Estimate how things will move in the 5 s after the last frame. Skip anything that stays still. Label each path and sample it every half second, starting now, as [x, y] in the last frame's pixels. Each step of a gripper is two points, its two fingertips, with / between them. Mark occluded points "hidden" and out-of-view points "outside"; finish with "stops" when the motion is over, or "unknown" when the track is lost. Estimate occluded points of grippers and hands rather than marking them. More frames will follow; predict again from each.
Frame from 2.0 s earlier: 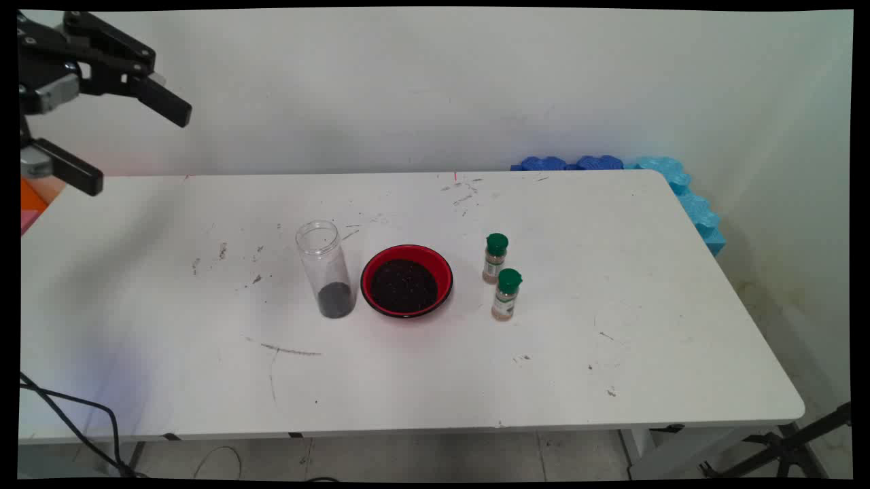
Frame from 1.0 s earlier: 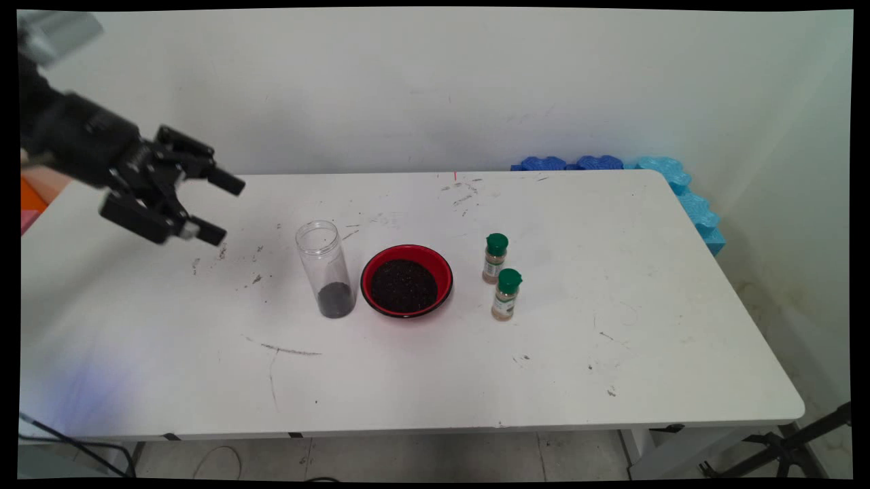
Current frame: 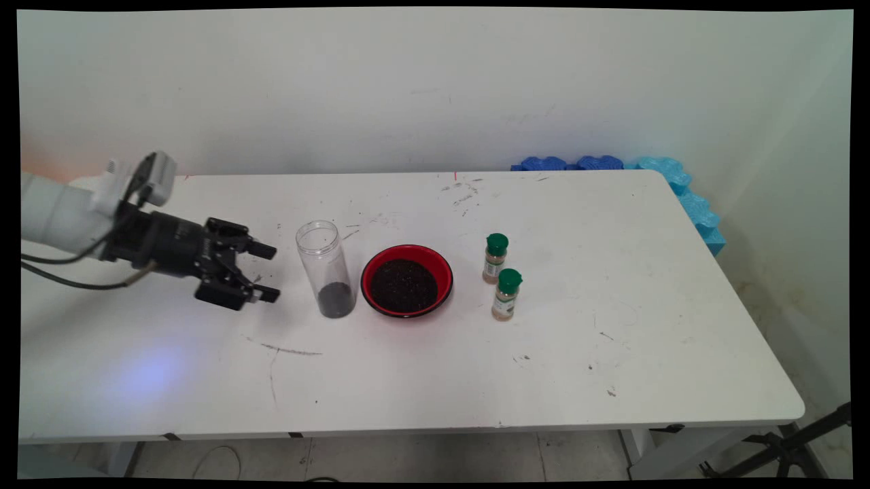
clear plastic jar: [326, 269] [326, 269] [326, 269] [318, 267] [311, 265] [304, 261] [302, 246] [330, 232] [362, 229] [383, 239] [404, 251]
black two-finger gripper: [277, 296]/[275, 253] [305, 293]/[301, 253] [333, 291]/[328, 254] [328, 289]/[324, 255] [323, 288]/[321, 256] [319, 284]/[318, 254] [317, 270]/[318, 242] [348, 247]/[345, 229] [382, 233]/[378, 234] [403, 232]/[396, 245] [419, 231]/[408, 259]

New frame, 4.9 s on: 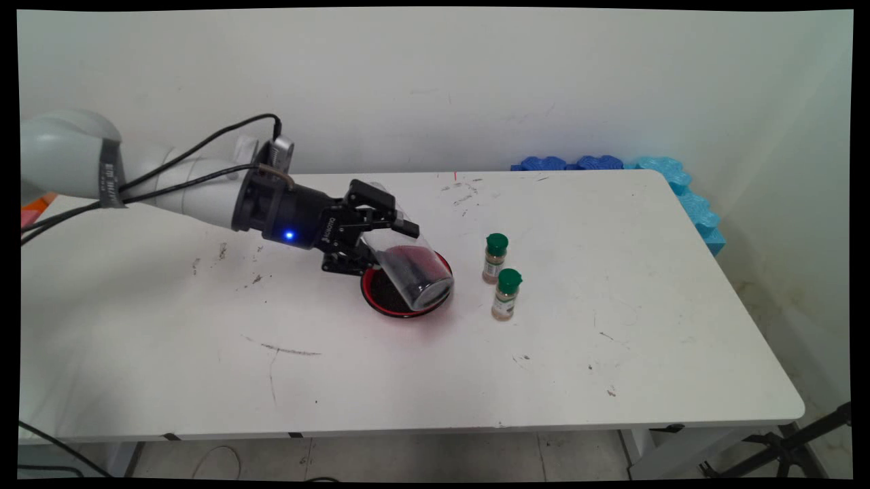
clear plastic jar: [402, 250] [418, 258] [425, 250] [431, 242] [435, 234] [439, 226] [445, 216] [451, 202] [452, 191] [451, 183] [450, 182]
black two-finger gripper: [417, 231]/[406, 258] [431, 231]/[418, 268] [435, 225]/[426, 265] [438, 219]/[434, 261] [442, 213]/[441, 256] [446, 209]/[448, 250] [451, 200]/[455, 242] [454, 188]/[460, 227] [455, 178]/[463, 215] [454, 170]/[463, 206] [453, 168]/[462, 205]

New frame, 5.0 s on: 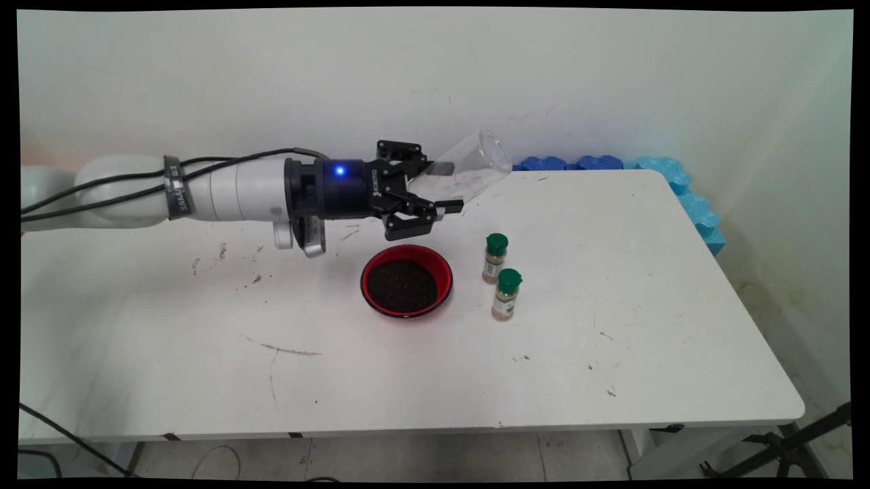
clear plastic jar: [450, 182] [438, 195] [424, 183] [397, 161] [349, 134] [296, 124] [254, 125] [238, 157] [255, 196] [275, 225] [294, 238]
black two-finger gripper: [453, 168]/[462, 205] [444, 176]/[446, 220] [434, 158]/[428, 202] [408, 133]/[400, 177] [363, 118]/[358, 155] [314, 124]/[312, 141] [274, 141]/[274, 132] [253, 178]/[263, 160] [271, 218]/[278, 193] [291, 247]/[295, 218] [309, 260]/[311, 231]

